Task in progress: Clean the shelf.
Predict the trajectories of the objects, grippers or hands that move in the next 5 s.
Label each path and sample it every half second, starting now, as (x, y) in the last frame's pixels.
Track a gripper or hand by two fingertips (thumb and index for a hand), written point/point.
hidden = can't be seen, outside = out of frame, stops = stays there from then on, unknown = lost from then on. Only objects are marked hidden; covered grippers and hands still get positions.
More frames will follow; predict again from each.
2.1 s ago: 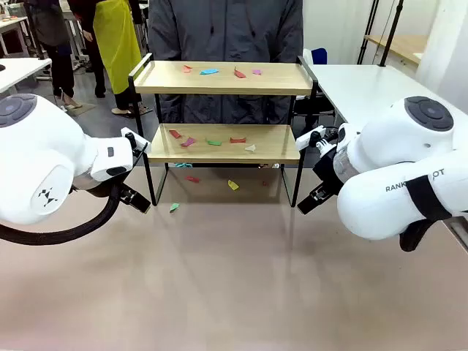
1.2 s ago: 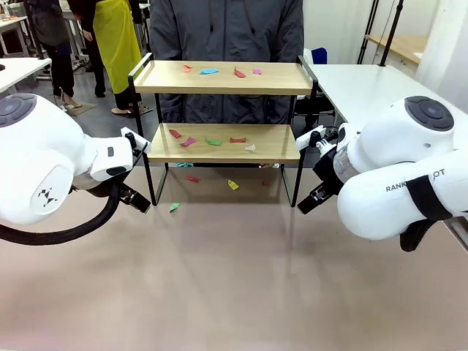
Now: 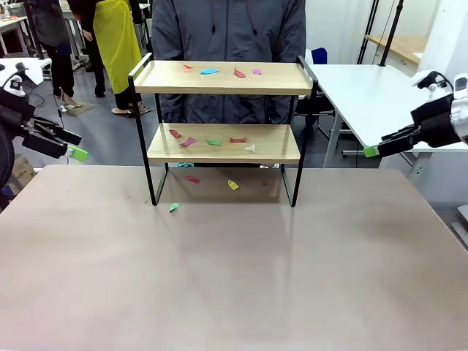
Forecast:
turquoise microfiber duster: (185, 164) (185, 164) (185, 164) (185, 164) (184, 164) (183, 164) (183, 164) (183, 164) (165, 131) (139, 101) (119, 89)
hand on the left: outside outside outside outside outside outside outside outside (152, 101)/(145, 107) (138, 92)/(129, 97) (121, 78)/(110, 83)
robot's left gripper: (85, 158)/(80, 143) (85, 163)/(78, 148) (67, 158)/(67, 140) (63, 146)/(67, 127) (60, 142)/(64, 124) (59, 137)/(63, 120) (56, 130)/(61, 114) stops
robot's right gripper: (382, 142)/(365, 152) (379, 141)/(362, 151) (407, 123)/(397, 130) (401, 131)/(395, 141) (400, 138)/(396, 148) (398, 127)/(394, 137) (399, 119)/(395, 129) stops

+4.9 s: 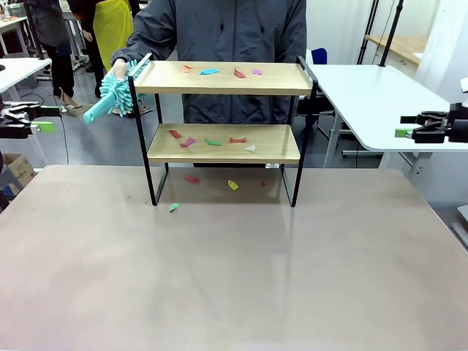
hand on the left: (120, 79)/(109, 84) (124, 74)/(113, 80) (121, 75)/(110, 80) (113, 75)/(99, 81) stops
robot's left gripper: (54, 129)/(60, 113) (54, 129)/(60, 113) (54, 128)/(59, 112) (38, 64)/(30, 52) (60, 71)/(31, 58) (69, 83)/(36, 73) (84, 79)/(49, 72) (105, 99)/(68, 93) (99, 111)/(70, 106) (96, 114)/(81, 112) (92, 113)/(87, 112)

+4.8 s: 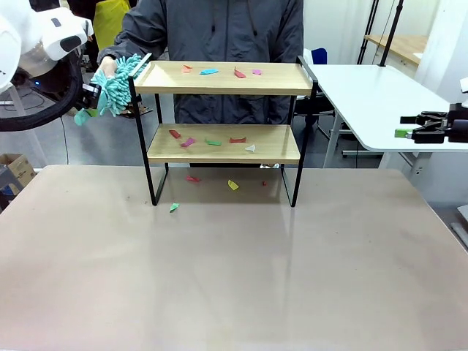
turquoise microfiber duster: (113, 88) (113, 88) (113, 91) (113, 93) (113, 96) (80, 110) (41, 126) (44, 151) (59, 179) (64, 189) (64, 189)
robot's left gripper: (92, 112)/(87, 112) (92, 113)/(87, 112) (91, 112)/(86, 112) (93, 113)/(88, 113) (92, 113)/(87, 113) (40, 112)/(35, 110) outside outside outside outside outside

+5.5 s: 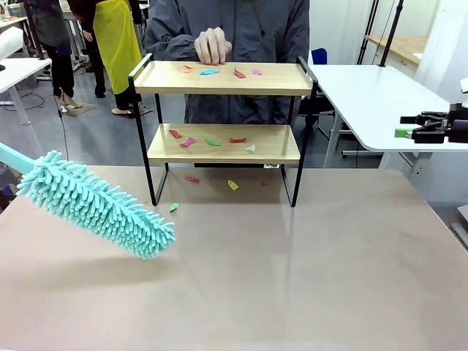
turquoise microfiber duster: (64, 189) (64, 189) (64, 189) (98, 156) (173, 84) (258, 4) (264, 8) (277, 18) (287, 25) (295, 37) (300, 58)
hand on the left: (228, 51)/(222, 62) (229, 53)/(222, 64) (229, 53)/(223, 64) (228, 52)/(223, 63) (219, 77)/(214, 86) (203, 127)/(195, 135) outside outside outside outside outside
robot's left gripper: outside outside outside outside (60, 22)/(63, 18) outside outside (254, 8)/(245, 7) (295, 17)/(286, 17) (310, 38)/(302, 40) (313, 68)/(306, 69)

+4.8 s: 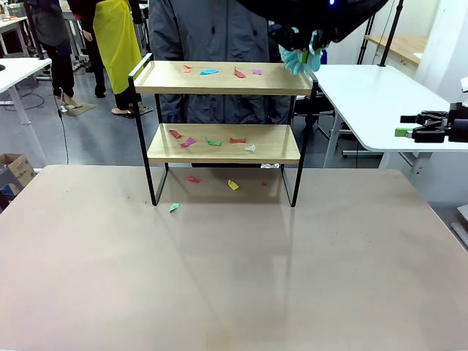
turquoise microfiber duster: (301, 50) (298, 70) (268, 70) (237, 71) (188, 72) (144, 71) (148, 67) (149, 62) (159, 23) (193, 21) (193, 79)
orange paper scrap: (187, 69) (187, 69) (187, 69) (187, 69) (157, 86) (103, 158) (88, 170) stops
blue paper scrap: (209, 72) (209, 72) (203, 73) (197, 73) (166, 82) (133, 131) (146, 208) stops
red paper scrap: (239, 73) (239, 73) (224, 72) (208, 71) (180, 71) hidden (127, 135) (131, 160) hidden hidden hidden
pink paper scrap: (257, 72) (257, 72) (233, 72) (210, 72) (167, 77) (123, 116) (107, 186) stops
robot's left gripper: (314, 56)/(307, 57) (309, 76)/(302, 77) (303, 81)/(296, 82) (264, 80)/(258, 81) (192, 81)/(185, 82) (140, 79)/(132, 78) (147, 73)/(139, 72) (148, 75)/(141, 74) (137, 14)/(130, 15) (154, 18)/(148, 18) (126, 67)/(124, 65)

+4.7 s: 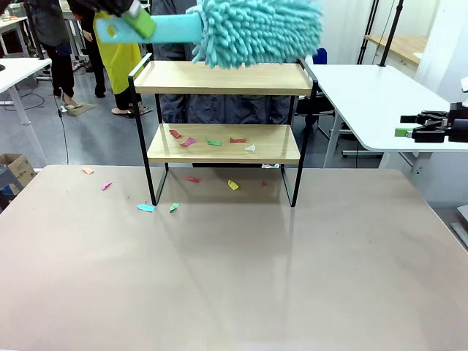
turquoise microfiber duster: (214, 31) (179, 111) (141, 169) (109, 201) (111, 205) (111, 205) (111, 205) (111, 205) (111, 205) (124, 202) (169, 202)
hand on the right: outside outside outside outside outside outside outside (227, 170)/(231, 174) (227, 170)/(231, 174) (227, 170)/(231, 174) (233, 154)/(238, 159)
robot's left gripper: (147, 32)/(143, 32) (110, 90)/(110, 87) (63, 148)/(64, 144) (42, 167)/(45, 163) (46, 168)/(48, 164) (46, 168)/(48, 164) (46, 168)/(48, 164) (46, 168)/(48, 164) (46, 168)/(48, 164) (49, 169)/(51, 165) (107, 174)/(106, 170)

